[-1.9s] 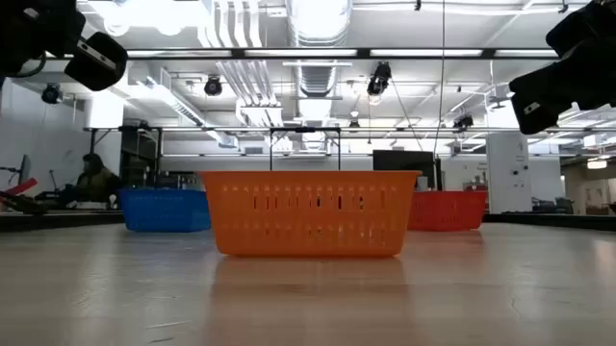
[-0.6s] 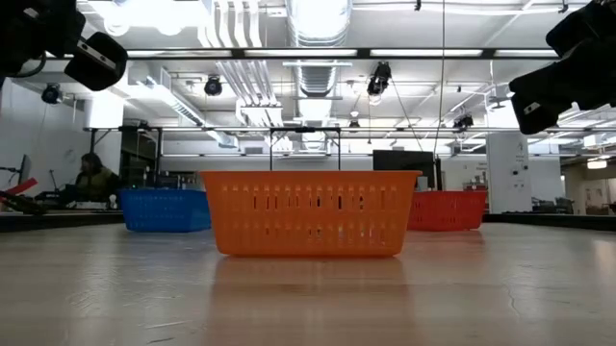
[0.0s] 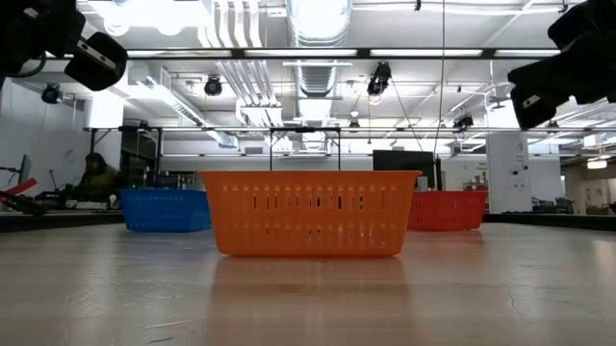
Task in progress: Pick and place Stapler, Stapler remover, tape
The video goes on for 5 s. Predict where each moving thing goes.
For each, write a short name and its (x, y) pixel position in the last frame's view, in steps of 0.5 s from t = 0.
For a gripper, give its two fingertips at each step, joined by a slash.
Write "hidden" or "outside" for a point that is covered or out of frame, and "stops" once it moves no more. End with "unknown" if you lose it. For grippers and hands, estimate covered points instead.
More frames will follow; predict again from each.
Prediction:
robot's right gripper: (511, 79)/(511, 79) (505, 2)/(505, 2) (429, 67)/(428, 70) (330, 110)/(339, 116) (298, 158)/(310, 157) (309, 178)/(319, 173) (311, 182)/(321, 178) (312, 186)/(323, 183) (311, 189)/(322, 186) (314, 206)/(320, 204) (308, 180)/(312, 179)

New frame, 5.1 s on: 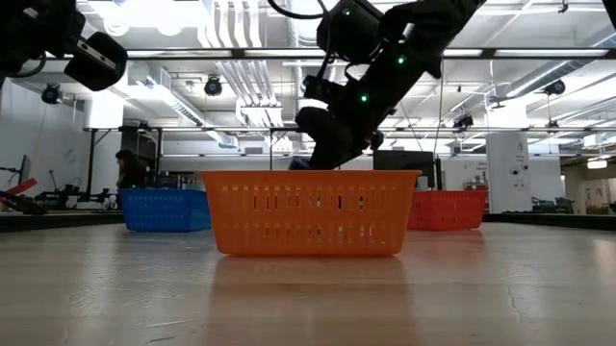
blue tape roll: (307, 170) (369, 166) hidden hidden hidden hidden hidden hidden hidden hidden hidden
robot's right gripper: (310, 176)/(313, 175) (368, 172)/(371, 171) (415, 183)/(418, 182) (421, 198)/(425, 197) (416, 197)/(425, 194) (398, 184)/(411, 180) (315, 145)/(321, 149) (284, 173)/(288, 173) (278, 196)/(279, 194) (286, 199)/(286, 198) (305, 156)/(305, 156)

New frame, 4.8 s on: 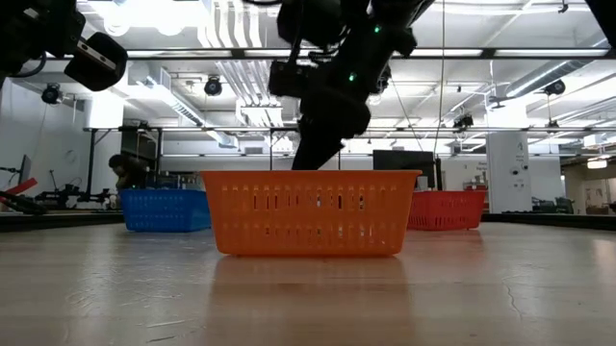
robot's right gripper: (293, 184)/(293, 183) (342, 139)/(343, 139) (408, 155)/(409, 155) (432, 180)/(433, 180) (435, 200)/(436, 200) (432, 207)/(436, 207) (426, 201)/(433, 200) (379, 154)/(383, 157) (332, 177)/(340, 180) (314, 204)/(322, 202) (316, 211)/(319, 210)

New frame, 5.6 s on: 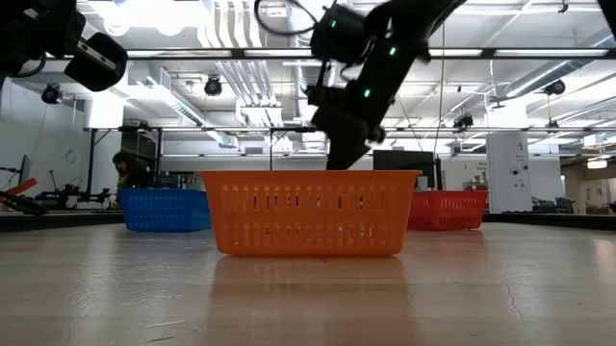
green tape roll: hidden (395, 152) (433, 169) (444, 195) (443, 196) (442, 196) (442, 196) (442, 196) (442, 196) (449, 196) (449, 196)
robot's right gripper: (330, 179)/(330, 179) (401, 142)/(402, 142) (440, 164)/(442, 163) (451, 187)/(453, 186) (451, 191)/(453, 189) (436, 179)/(443, 176) (425, 169)/(432, 166) (419, 172)/(419, 172) (427, 185)/(427, 185) (421, 174)/(421, 174) (349, 125)/(350, 126)

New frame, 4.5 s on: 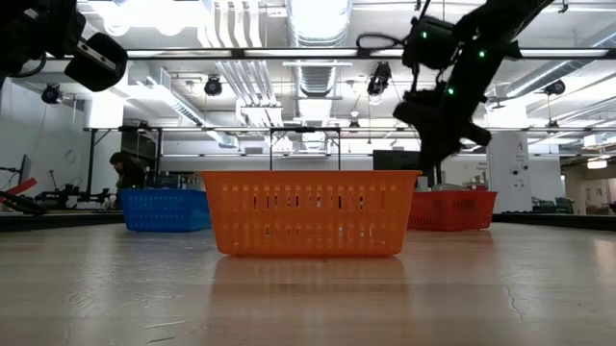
pinkish-red tape roll: hidden hidden hidden hidden hidden hidden hidden hidden hidden (351, 157) (373, 146)
robot's right gripper: (421, 174)/(421, 174) (349, 125)/(350, 126) (321, 172)/(333, 177) (301, 199)/(315, 203) (301, 214)/(314, 216) (303, 231)/(313, 232) (308, 232)/(310, 232) (311, 213)/(314, 213) (328, 178)/(331, 178) (353, 162)/(356, 161) (374, 146)/(377, 146)

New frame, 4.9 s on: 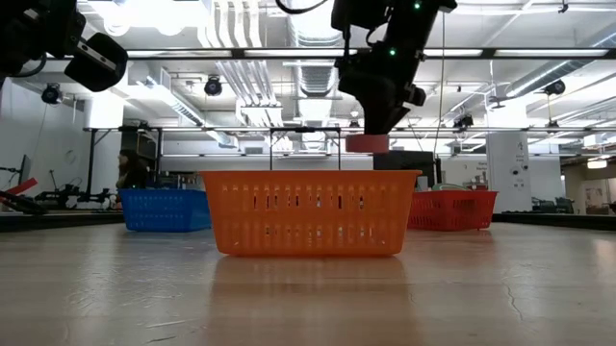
pinkish-red tape roll: (367, 144) (399, 152) hidden hidden hidden hidden hidden hidden hidden hidden hidden
robot's right gripper: (369, 147)/(372, 146) (402, 152)/(405, 151) (405, 181)/(408, 180) (424, 197)/(426, 196) (426, 198)/(429, 197) (427, 206)/(432, 204) (414, 199)/(425, 194) (393, 172)/(404, 169) (364, 157)/(376, 157) (328, 129)/(340, 132) (319, 144)/(330, 147)

